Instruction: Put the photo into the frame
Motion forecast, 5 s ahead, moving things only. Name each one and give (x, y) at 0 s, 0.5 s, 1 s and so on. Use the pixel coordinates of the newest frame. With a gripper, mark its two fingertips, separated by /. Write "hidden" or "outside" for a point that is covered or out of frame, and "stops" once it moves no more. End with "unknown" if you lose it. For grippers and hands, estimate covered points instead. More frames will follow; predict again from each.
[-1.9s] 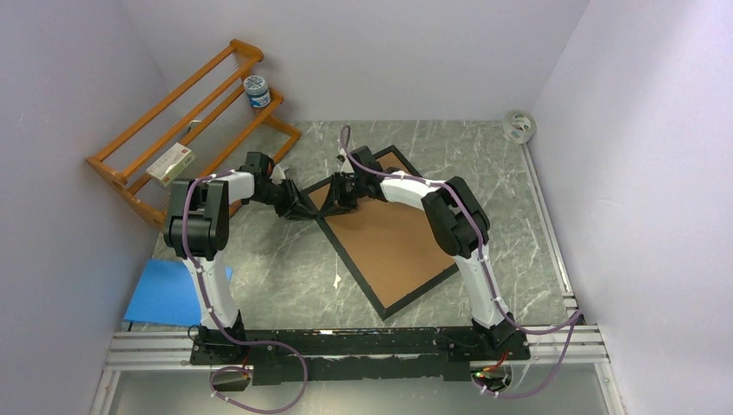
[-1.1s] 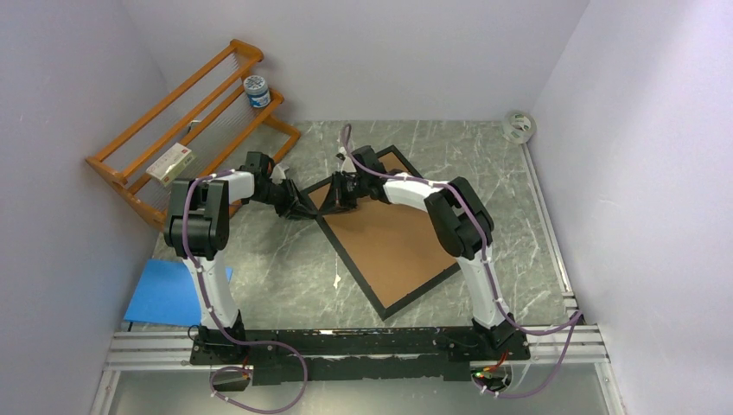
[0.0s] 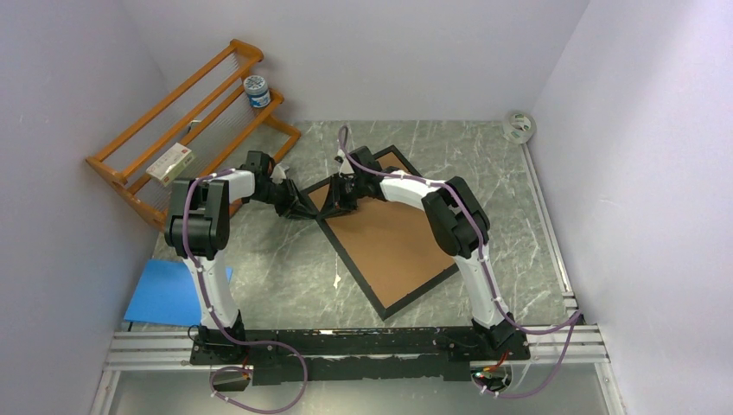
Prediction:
robot's left gripper: (312, 216)/(315, 214) (311, 217)/(314, 214) (311, 217)/(314, 215) (310, 220)/(316, 214) (316, 208)/(322, 201) (316, 216)/(324, 206) (323, 219)/(327, 215) (323, 219)/(325, 216) (322, 218)/(325, 216) (320, 221)/(326, 215) (320, 222)/(330, 211)
robot's right gripper: (321, 215)/(324, 216) (322, 215)/(325, 216) (326, 214)/(330, 215) (336, 206)/(342, 207) (342, 225)/(345, 225) (339, 242)/(342, 242) (341, 242)/(343, 243) (344, 239)/(346, 239) (345, 237)/(349, 238) (353, 228)/(359, 229) (415, 182)/(442, 189)

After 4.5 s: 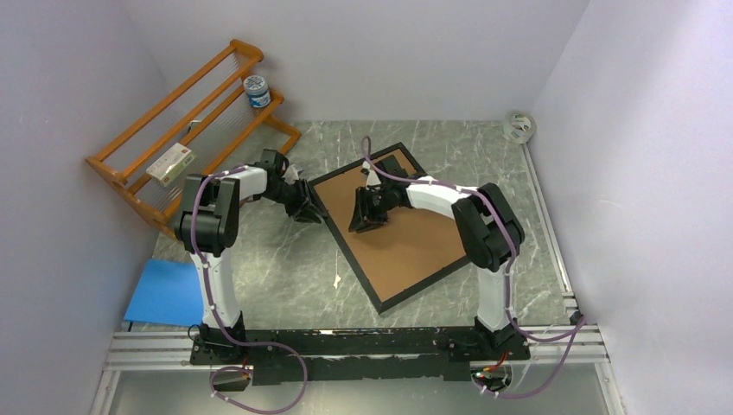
robot's left gripper: (320, 221)/(326, 215) (320, 222)/(330, 211) (325, 223)/(335, 211) (328, 204)/(337, 193) (320, 205)/(335, 191) (325, 224)/(331, 217) (327, 228)/(331, 224) stops
robot's right gripper: (351, 229)/(358, 230) (412, 182)/(437, 189) (443, 204)/(468, 216) (437, 216)/(459, 229) (439, 202)/(460, 215) (342, 211)/(348, 213) (329, 251)/(330, 251) (334, 258)/(337, 259) (336, 261)/(340, 262) (338, 263)/(342, 264) (340, 265)/(347, 266)

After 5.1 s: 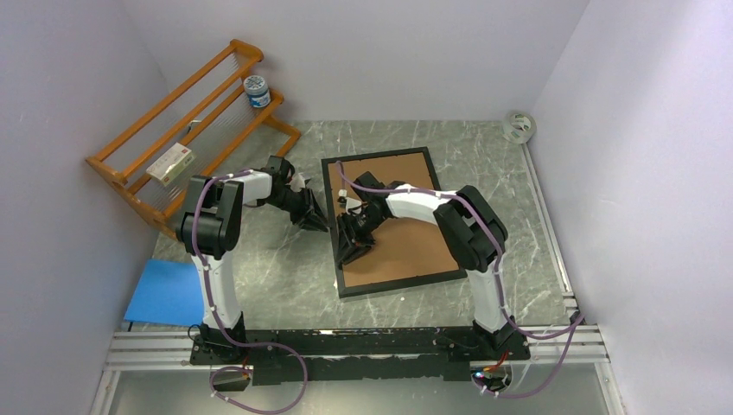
robot's left gripper: (326, 229)/(330, 226) (325, 231)/(330, 226) (323, 231)/(335, 220) (326, 219)/(337, 208) (328, 209)/(338, 199) (336, 187)/(344, 179) (313, 197)/(331, 185) (288, 231)/(306, 220) (294, 256)/(304, 249) stops
robot's right gripper: (341, 264)/(347, 265) (349, 253)/(357, 252) (423, 192)/(445, 200) (433, 218)/(457, 229) (425, 237)/(449, 248) (396, 267)/(421, 271) (397, 234)/(420, 237) (331, 232)/(335, 231) (307, 254)/(310, 254) (312, 259)/(316, 258) (314, 255)/(318, 255)

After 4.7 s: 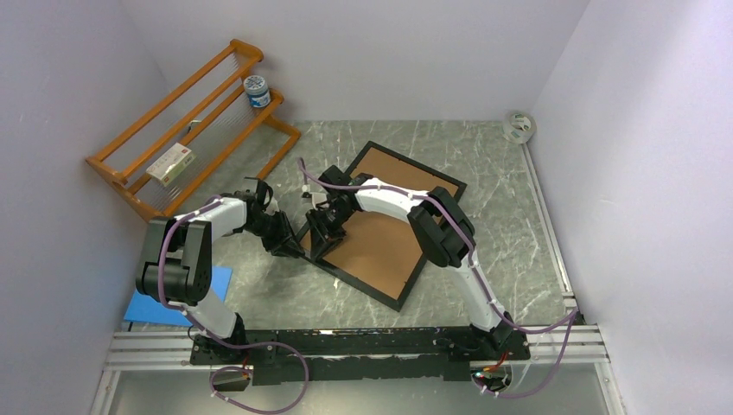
black picture frame with brown backing: (380, 219) (380, 219) (382, 217) (383, 214) (385, 211) (385, 206) (385, 202) stops
robot's left gripper: (297, 255)/(303, 251) (298, 255)/(303, 251) (298, 255)/(303, 251) (297, 256)/(305, 250) (298, 236)/(306, 229) (295, 212)/(311, 199) (299, 216)/(313, 202) (304, 222)/(315, 210) (303, 220)/(313, 211) (299, 230)/(311, 218) (316, 237)/(322, 231)
robot's right gripper: (313, 257)/(317, 257) (314, 255)/(318, 255) (314, 251)/(321, 251) (335, 224)/(344, 223) (416, 165)/(437, 174) (446, 167)/(467, 180) (445, 163)/(466, 176) (442, 165)/(462, 177) (440, 200)/(459, 213) (423, 183)/(440, 192) (339, 234)/(343, 234)

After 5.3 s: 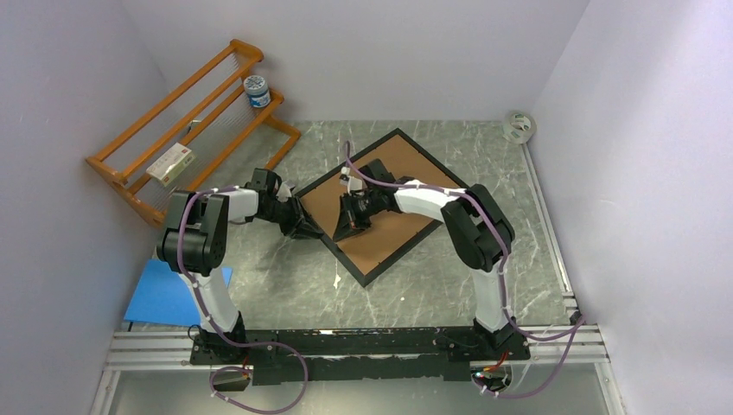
black picture frame with brown backing: (381, 201) (381, 201) (381, 201) (381, 201) (381, 201) (381, 201) (381, 201) (381, 201) (381, 201) (388, 205) (401, 217)
robot's left gripper: (318, 236)/(321, 232) (318, 236)/(321, 233) (318, 236)/(321, 233) (318, 236)/(321, 233) (318, 236)/(321, 233) (318, 236)/(321, 233) (310, 234)/(319, 227) (299, 174)/(321, 168) (313, 175)/(329, 172) (319, 197)/(325, 195) (329, 228)/(335, 226)
robot's right gripper: (334, 239)/(334, 239) (334, 244)/(335, 244) (334, 244)/(336, 244) (335, 243)/(336, 244) (336, 242)/(337, 242) (334, 239)/(339, 240) (355, 222)/(365, 221) (408, 204)/(431, 214) (423, 216)/(446, 229) (430, 224)/(443, 232) (441, 215)/(462, 227)

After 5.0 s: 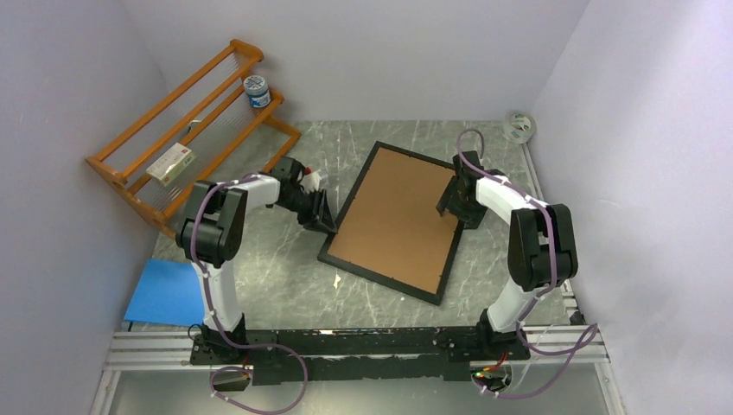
black picture frame with brown backing: (402, 218) (408, 222) (411, 224) (411, 224) (411, 224) (408, 226) (408, 226) (409, 225) (411, 224) (415, 222) (418, 222)
robot's left gripper: (331, 232)/(337, 230) (329, 239)/(346, 235) (299, 237)/(317, 226) (302, 240)/(317, 228) (320, 241)/(334, 229) (333, 241)/(346, 231) (332, 244)/(341, 237) (339, 245)/(343, 241) (348, 248)/(353, 242) (339, 249)/(352, 237) (347, 250)/(359, 237)
robot's right gripper: (442, 215)/(464, 226) (375, 195)/(397, 200) (344, 216)/(360, 217) (351, 219)/(358, 220) (353, 220)/(355, 220) (347, 216)/(347, 216) (346, 214)/(355, 216) (348, 218)/(355, 218) (354, 220)/(362, 220) (359, 219)/(362, 219) (361, 218)/(363, 218)

